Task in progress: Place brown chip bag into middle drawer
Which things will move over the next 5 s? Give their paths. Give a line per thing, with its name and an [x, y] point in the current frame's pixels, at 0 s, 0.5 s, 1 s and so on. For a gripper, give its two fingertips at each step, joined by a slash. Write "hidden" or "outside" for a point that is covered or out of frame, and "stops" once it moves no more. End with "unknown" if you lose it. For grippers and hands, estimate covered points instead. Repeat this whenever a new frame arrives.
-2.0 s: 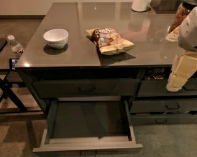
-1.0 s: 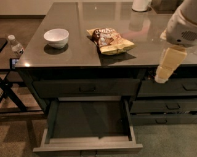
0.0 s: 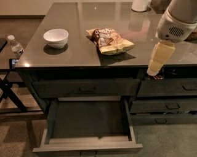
robot gripper: [151, 74]/[157, 36] [139, 64]/[151, 33] [130, 53]/[148, 31] [127, 50]/[146, 29] [114, 43]/[138, 28] [112, 41]/[137, 27] [108, 41]/[135, 28] [106, 38]/[132, 27] [105, 34]/[132, 24] [103, 35]/[129, 24] [101, 36]/[127, 26]

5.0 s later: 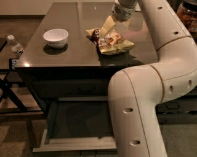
brown chip bag: [111, 41] [111, 41] [110, 42] [110, 42] [109, 42] [109, 42] [109, 42] [106, 36] [105, 33] [106, 31] [108, 32]
robot gripper: [101, 36]/[127, 26] [100, 40]/[125, 29] [99, 43]/[124, 32] [99, 46]/[122, 35] [98, 48]/[120, 37] [100, 47]/[116, 39] [100, 47]/[115, 40] [99, 41]/[111, 35] [99, 38]/[110, 33] [100, 35]/[110, 31] [101, 36]/[112, 32]

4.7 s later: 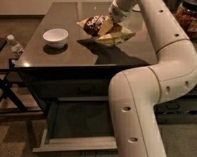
brown chip bag: [106, 31] [109, 33] [111, 35] [113, 36] [114, 37] [114, 41] [116, 48] [119, 56] [120, 65] [120, 77] [119, 101]
robot gripper: [100, 35]/[110, 31] [102, 37]/[113, 33] [104, 39]/[115, 35] [105, 40]/[116, 36] [106, 41]/[117, 37] [106, 45]/[117, 41] [107, 51]/[117, 47] [109, 59]/[120, 54] [110, 68]/[121, 63] [109, 78]/[120, 74] [109, 99]/[119, 95]

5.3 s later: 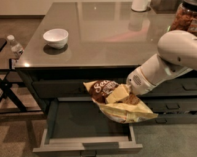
brown chip bag: [119, 102] [118, 106] [115, 118] [113, 126] [110, 127] [107, 127] [107, 127] [101, 121] [100, 122] stops
robot gripper: [108, 101]/[118, 97] [108, 105]/[118, 101] [106, 116]/[115, 113] [104, 123]/[113, 120] [102, 124]/[110, 121] [100, 124]/[108, 122] [100, 124]/[108, 122] [95, 118]/[102, 116] [95, 118]/[101, 117] stops

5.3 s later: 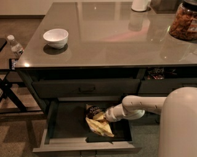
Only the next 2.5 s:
brown chip bag: [98, 121] [97, 121] [95, 121] [94, 121] [92, 122] [89, 123]
robot gripper: [94, 118]/[100, 117] [93, 118]/[99, 116] [92, 118]/[97, 116] [91, 119]/[96, 116] [89, 118]/[95, 113] [87, 116]/[94, 110]

